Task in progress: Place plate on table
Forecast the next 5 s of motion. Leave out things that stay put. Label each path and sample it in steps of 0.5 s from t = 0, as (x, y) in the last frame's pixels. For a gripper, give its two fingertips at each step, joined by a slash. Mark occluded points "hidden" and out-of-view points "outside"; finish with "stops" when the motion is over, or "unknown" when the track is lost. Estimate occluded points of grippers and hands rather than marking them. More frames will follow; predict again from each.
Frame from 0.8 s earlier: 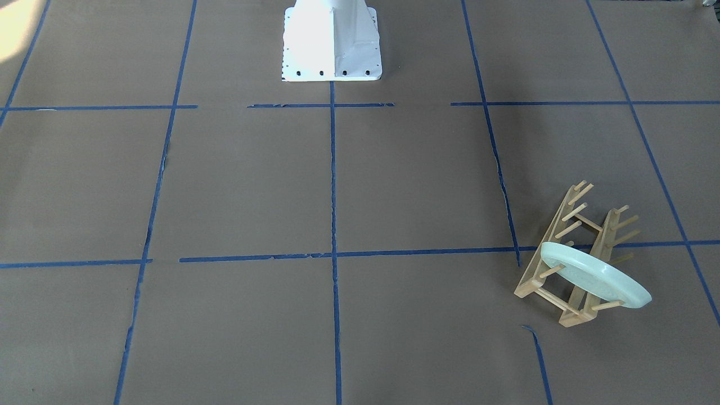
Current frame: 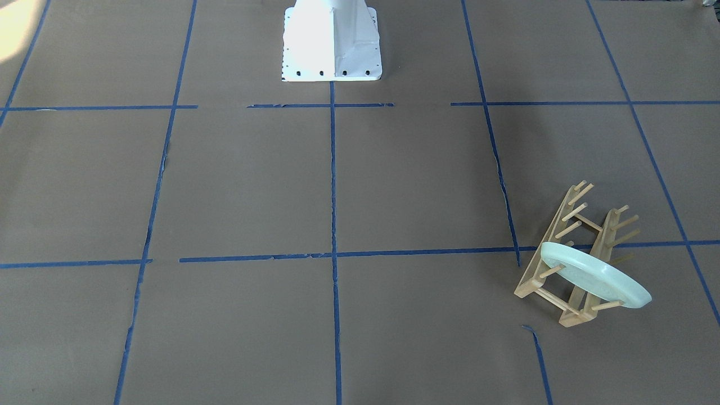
light blue plate: (595, 275) (595, 275) (595, 275) (595, 275) (597, 275) (601, 276) (602, 276) (550, 261) (498, 246) (459, 225) (444, 194)
robot's left gripper: outside outside outside (675, 242)/(676, 260) (635, 275)/(650, 304) (628, 287)/(640, 308) (627, 291)/(628, 292) (636, 274)/(636, 275) (537, 274)/(537, 274) (423, 236)/(422, 237) (401, 204)/(400, 205)

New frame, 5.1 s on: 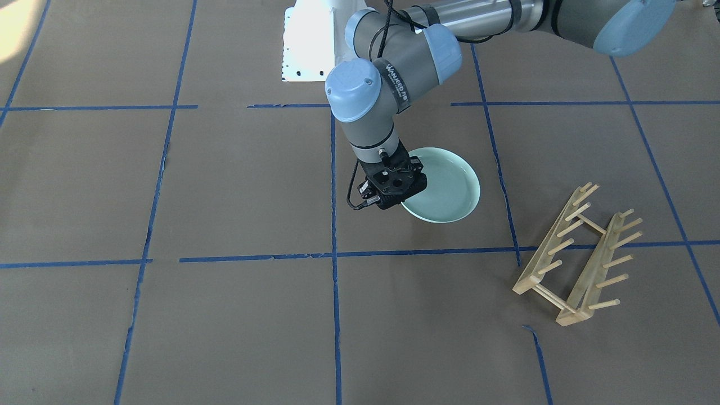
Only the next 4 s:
robot's left gripper: (399, 199)/(398, 199) (394, 189)/(392, 190) (408, 181)/(380, 190) (486, 192)/(438, 192) (683, 191)/(626, 177) outside outside stops

